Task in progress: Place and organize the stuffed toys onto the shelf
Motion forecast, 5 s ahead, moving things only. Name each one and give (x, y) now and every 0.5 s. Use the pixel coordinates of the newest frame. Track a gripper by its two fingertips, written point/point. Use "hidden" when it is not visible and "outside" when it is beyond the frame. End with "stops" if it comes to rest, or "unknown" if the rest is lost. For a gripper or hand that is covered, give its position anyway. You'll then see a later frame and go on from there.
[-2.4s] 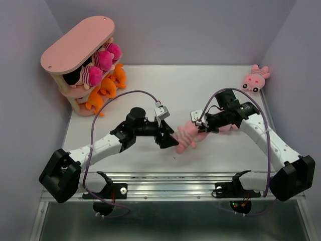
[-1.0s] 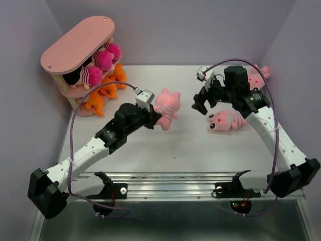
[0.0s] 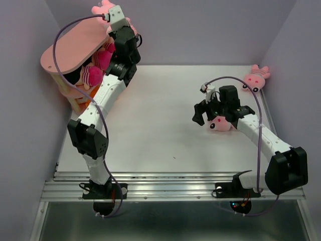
pink striped plush toy: (113, 19) (95, 14) (89, 13) (94, 17) stops
robot's left gripper: (123, 28)/(123, 28) (106, 22)/(106, 22) (105, 23)/(105, 23) (104, 22)/(104, 22) (101, 23)/(105, 20) (98, 26)/(108, 17) (96, 24)/(110, 12) (96, 19)/(111, 6) (92, 35)/(111, 29) (116, 95)/(131, 98) (123, 113)/(136, 116)
robot's right gripper: (192, 119)/(204, 110) (196, 120)/(207, 110) (200, 118)/(210, 109) (200, 118)/(209, 109) (202, 117)/(211, 109) (202, 117)/(211, 108) (203, 117)/(212, 108) (204, 116)/(214, 107) (207, 116)/(217, 107) (218, 109)/(233, 104) (239, 86)/(257, 87)

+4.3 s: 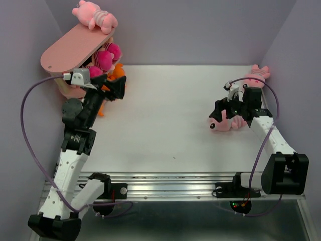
pink striped plush toy: (256, 79) hidden hidden hidden (252, 80) (243, 82) (224, 85) (197, 101) (182, 119) (183, 126) (181, 127)
robot's left gripper: (107, 74)/(125, 75) (121, 108)/(135, 111) (124, 116)/(137, 119) (125, 116)/(137, 119) (129, 117)/(140, 120) (131, 117)/(142, 120) (135, 119)/(145, 122) (165, 120)/(174, 132) (173, 113)/(180, 130) (180, 121)/(183, 133) (182, 131)/(182, 131)
robot's right gripper: (211, 115)/(223, 108) (232, 93)/(250, 92) (239, 87)/(256, 85) (245, 86)/(260, 83) (250, 89)/(251, 89) (247, 94)/(247, 94) (233, 94)/(233, 94) (203, 111)/(203, 111) (194, 125)/(194, 125) (193, 129)/(193, 129) (189, 127)/(192, 116)

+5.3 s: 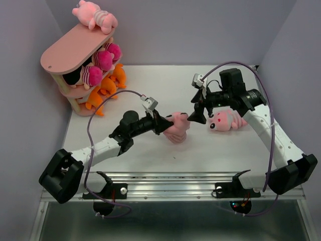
pink striped plush toy: (177, 127) (177, 118) (180, 112) (181, 104) (179, 99) (179, 103) (179, 105) (179, 106) (176, 104) (163, 95) (122, 47)
robot's left gripper: (174, 123)/(174, 123) (173, 112)/(173, 112) (173, 110)/(173, 110) (159, 104)/(168, 106) (168, 120)/(178, 133) (164, 119)/(173, 134) (172, 115)/(179, 130) (176, 117)/(181, 127) (178, 121)/(178, 121) (165, 110)/(165, 110) (133, 65)/(133, 65)
robot's right gripper: (187, 119)/(191, 102) (184, 122)/(187, 107) (182, 109)/(182, 109) (184, 105)/(184, 105) (185, 94)/(185, 94) (185, 97)/(185, 97) (185, 99)/(185, 99) (184, 100)/(184, 100) (181, 102)/(187, 100) (198, 93)/(208, 89) (197, 111)/(205, 109)

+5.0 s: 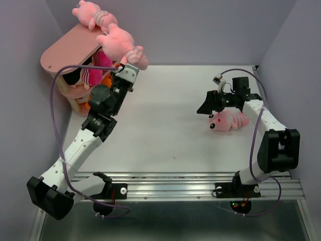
pink striped plush toy: (122, 47) (91, 24) (78, 19) (79, 19) (77, 24) (79, 31) (82, 33) stops
robot's left gripper: (133, 64)/(133, 64) (101, 38)/(101, 38) (85, 27)/(85, 27) (89, 27)/(89, 27) (87, 33)/(87, 33) (82, 35)/(91, 33) (76, 36)/(93, 32) (65, 37)/(85, 32) (132, 81)/(147, 84) (162, 128)/(175, 133) (157, 135)/(170, 139)
robot's right gripper: (197, 111)/(205, 109) (196, 113)/(203, 111) (196, 113)/(203, 110) (196, 113)/(203, 110) (196, 113)/(203, 110) (196, 113)/(203, 110) (197, 113)/(204, 110) (198, 115)/(204, 110) (206, 114)/(215, 105) (219, 116)/(232, 108) (222, 126)/(231, 115)

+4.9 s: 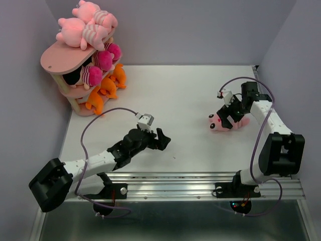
pink striped plush toy: (228, 120) (227, 120) (207, 118) (192, 121) (190, 124) (188, 127) (188, 134) (187, 132) (186, 120) (183, 113) (179, 112)
robot's left gripper: (157, 134)/(170, 139) (157, 134)/(169, 139) (167, 133)/(178, 143) (181, 123)/(191, 135) (189, 128)/(189, 128) (183, 128)/(183, 128) (183, 132)/(184, 132) (182, 132)/(184, 133) (172, 130)/(180, 138) (166, 135)/(172, 146) (165, 131)/(171, 145)
robot's right gripper: (223, 126)/(232, 115) (222, 122)/(225, 120) (205, 113)/(206, 112) (192, 122)/(192, 121) (193, 125)/(193, 124) (194, 121)/(199, 112) (182, 127)/(187, 113) (181, 123)/(181, 122) (187, 112)/(187, 112) (186, 101)/(186, 101) (182, 98)/(182, 98)

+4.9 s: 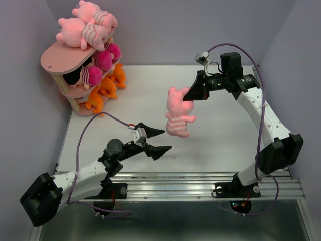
pink striped plush toy: (179, 111) (179, 115) (180, 116) (176, 113) (152, 87) (100, 49) (71, 40) (57, 38) (61, 40) (59, 45) (60, 47)
robot's left gripper: (164, 131)/(171, 145) (167, 125)/(174, 140) (173, 130)/(175, 135) (171, 133)/(171, 133) (152, 106)/(152, 106) (109, 71)/(109, 71) (79, 57)/(79, 57) (73, 55)/(73, 55) (75, 55)/(75, 55) (73, 57)/(75, 56) (68, 59)/(78, 55)
robot's right gripper: (182, 98)/(182, 98) (182, 102)/(182, 102) (182, 102)/(182, 102) (182, 105)/(186, 96) (193, 110)/(202, 103) (192, 121)/(199, 114) stops

